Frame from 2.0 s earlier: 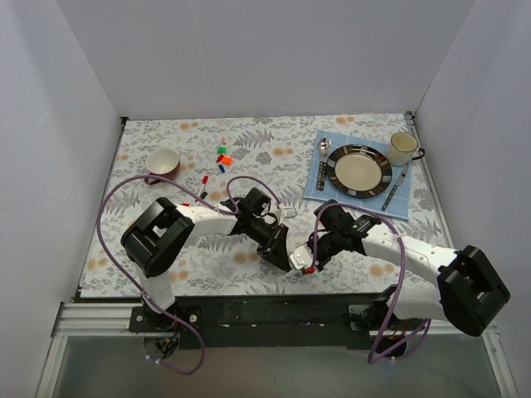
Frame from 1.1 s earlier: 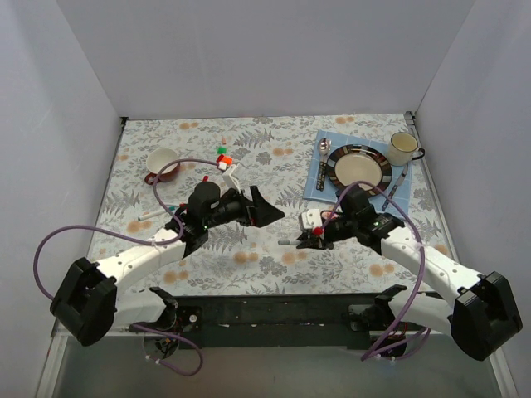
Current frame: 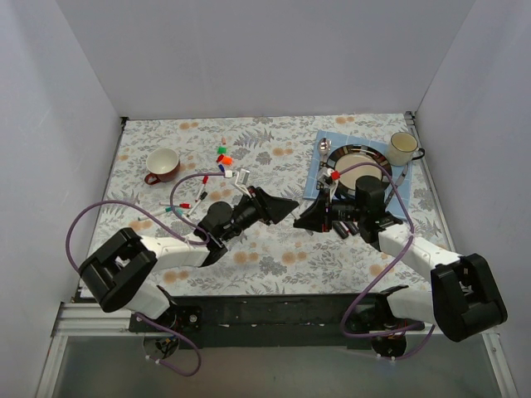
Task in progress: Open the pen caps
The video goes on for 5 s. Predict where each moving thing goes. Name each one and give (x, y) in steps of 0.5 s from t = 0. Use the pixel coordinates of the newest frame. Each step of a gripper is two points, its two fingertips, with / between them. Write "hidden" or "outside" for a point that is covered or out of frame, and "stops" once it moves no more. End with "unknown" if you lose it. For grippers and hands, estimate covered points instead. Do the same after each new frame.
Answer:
white pen with grey tip: (301, 222) (300, 221) (301, 212) (298, 209) (303, 213) (309, 208) hidden hidden hidden hidden (362, 223)
grey pen cap: (292, 212) (292, 210) (290, 201) (285, 196) hidden hidden hidden hidden (232, 166) stops
robot's left gripper: (293, 201)/(298, 202) (296, 200)/(297, 200) (292, 194)/(294, 193) (277, 182)/(279, 181) (231, 135)/(233, 134) (218, 151)/(221, 149) (219, 161)/(222, 160) (220, 164)/(227, 160) (213, 155)/(230, 148) (201, 168)/(224, 161) (199, 184)/(222, 177)
robot's right gripper: (293, 222)/(294, 221) (295, 221)/(295, 220) (296, 216)/(297, 215) (291, 206)/(292, 204) (297, 219)/(298, 218) (308, 212)/(309, 210) (312, 218)/(313, 216) (313, 221)/(314, 219) (328, 218)/(330, 216) (346, 219)/(348, 217) (344, 221)/(349, 217)

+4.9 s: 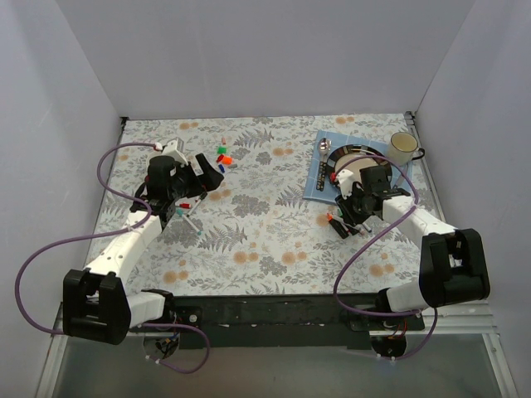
white pen with red tip: (201, 191) hidden hidden (201, 191) (201, 191) (203, 190) (207, 184) (221, 188) (246, 210) (279, 217) (297, 220)
red pen cap: hidden hidden hidden (205, 179) (205, 179) (205, 179) (208, 172) (219, 173) (244, 192) (273, 200) (290, 203)
white pen with black tip: (195, 206) (195, 206) (195, 206) (195, 206) (200, 208) (215, 214) (222, 216) stops
black pen cap: (203, 196) hidden hidden (203, 196) (208, 197) (220, 201) (225, 203) stops
robot's left gripper: (199, 183)/(222, 176) (194, 194)/(220, 189) (198, 194)/(219, 194) (203, 176)/(216, 176) (201, 180)/(210, 180) (204, 180)/(207, 180) (206, 170)/(209, 170) (218, 168)/(221, 168) (250, 203)/(252, 203) (282, 205)/(285, 204) (291, 204)/(294, 204)
robot's right gripper: (345, 221)/(349, 217) (344, 222)/(347, 218) (320, 207)/(323, 198) (318, 215)/(320, 207) (318, 215)/(320, 207) (319, 214)/(321, 206) (318, 215)/(320, 208) (309, 234)/(309, 229) (296, 245)/(296, 235) (287, 235)/(292, 226) (291, 222)/(291, 222)

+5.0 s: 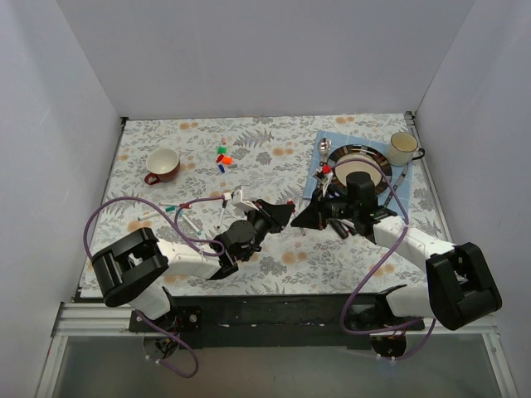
white pen with red tip: (298, 220) (299, 221) (300, 222) (302, 224) (296, 204) hidden hidden hidden hidden hidden hidden
red pen cap: (290, 203) hidden hidden hidden (290, 189) (242, 148) (221, 147) (221, 170) stops
robot's left gripper: (291, 204)/(294, 204) (291, 206)/(296, 204) (293, 205)/(298, 204) (296, 206)/(298, 206) (288, 180)/(290, 179) (229, 135)/(232, 133) (217, 145)/(219, 143) (218, 167)/(220, 166) (215, 171)/(221, 167) (208, 165)/(225, 157) (198, 171)/(222, 165)
robot's right gripper: (291, 222)/(291, 222) (293, 224)/(293, 224) (293, 225)/(293, 225) (295, 227)/(295, 227) (290, 202)/(290, 202) (293, 223)/(293, 223) (304, 220)/(304, 220) (311, 217)/(311, 217) (323, 214)/(323, 214) (342, 217)/(342, 217) (348, 220)/(349, 218)

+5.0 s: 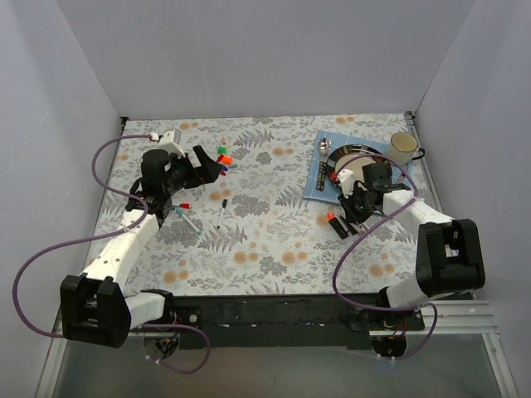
white pen with black tip: (222, 216) (222, 216) (222, 216) (222, 216) (222, 215) (227, 215) (289, 235) (311, 221) hidden hidden hidden
black pen cap: (225, 203) (225, 203) hidden (225, 203) (225, 203) (228, 203) (287, 219) (306, 207) (297, 193) (293, 186) hidden
robot's left gripper: (198, 171)/(222, 165) (200, 184)/(224, 180) (210, 202)/(232, 199) (218, 204)/(230, 204) (221, 205)/(228, 205) (226, 202)/(229, 202) (285, 217)/(288, 217) (305, 206)/(307, 206) (302, 201)/(304, 200) (249, 150)/(251, 148) (215, 159)/(217, 157)
robot's right gripper: (348, 220)/(349, 218) (350, 220)/(355, 217) (347, 216)/(353, 210) (337, 209)/(342, 202) (335, 211)/(340, 204) (328, 216)/(332, 206) (310, 239)/(309, 225) (303, 229)/(306, 223) (302, 223)/(302, 223) (298, 233)/(298, 233) (305, 226)/(305, 226)

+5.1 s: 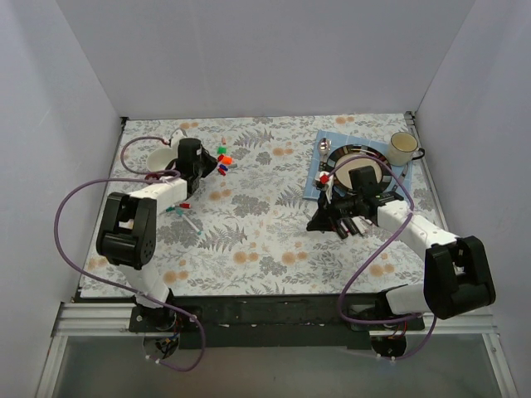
white pen with black tip: hidden hidden (327, 217) (350, 224) (352, 226) (346, 226) stops
white pen with teal tip: (190, 223) (190, 223) (190, 223) (190, 223) (190, 223) (190, 223) (190, 223) (191, 223) (191, 225) (197, 223) (249, 219)
robot's left gripper: (213, 162)/(215, 160) (211, 172)/(215, 170) (208, 164)/(222, 156) (195, 175)/(219, 169) (193, 190)/(217, 185) (192, 216)/(204, 208) (181, 209)/(186, 205) (175, 216)/(181, 211) (174, 217)/(179, 213) (176, 218)/(178, 216) (242, 200)/(245, 199)
robot's right gripper: (306, 226)/(306, 226) (309, 228)/(309, 228) (323, 223)/(323, 223) (341, 224)/(343, 221) (342, 223)/(347, 218) (333, 218)/(337, 212) (329, 219)/(333, 213) (329, 219)/(333, 213) (329, 218)/(333, 212) (329, 217)/(333, 211) (312, 236)/(315, 224)

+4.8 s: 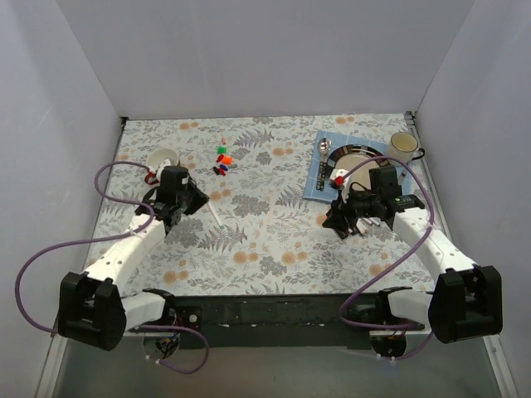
white pen with teal tip: (214, 214) (270, 219) (293, 219) (312, 218) (313, 218) (312, 219) (311, 220) (308, 219) (312, 218) (321, 217) (353, 223)
robot's left gripper: (205, 200)/(208, 198) (288, 210)/(291, 209) (305, 206)/(308, 205) (303, 203)/(310, 200) (303, 204)/(312, 200) (301, 203)/(308, 199) (303, 204)/(308, 201) (295, 195)/(297, 194) (237, 142)/(239, 140) (223, 178)/(225, 176) (216, 180)/(228, 172)
robot's right gripper: (322, 224)/(325, 215) (304, 238)/(307, 229) (302, 225)/(309, 220) (305, 225)/(305, 225) (305, 226)/(305, 226) (305, 229)/(305, 228) (305, 228)/(305, 228) (302, 221)/(302, 221) (304, 232)/(304, 231) (315, 222)/(315, 221) (331, 217)/(331, 216)

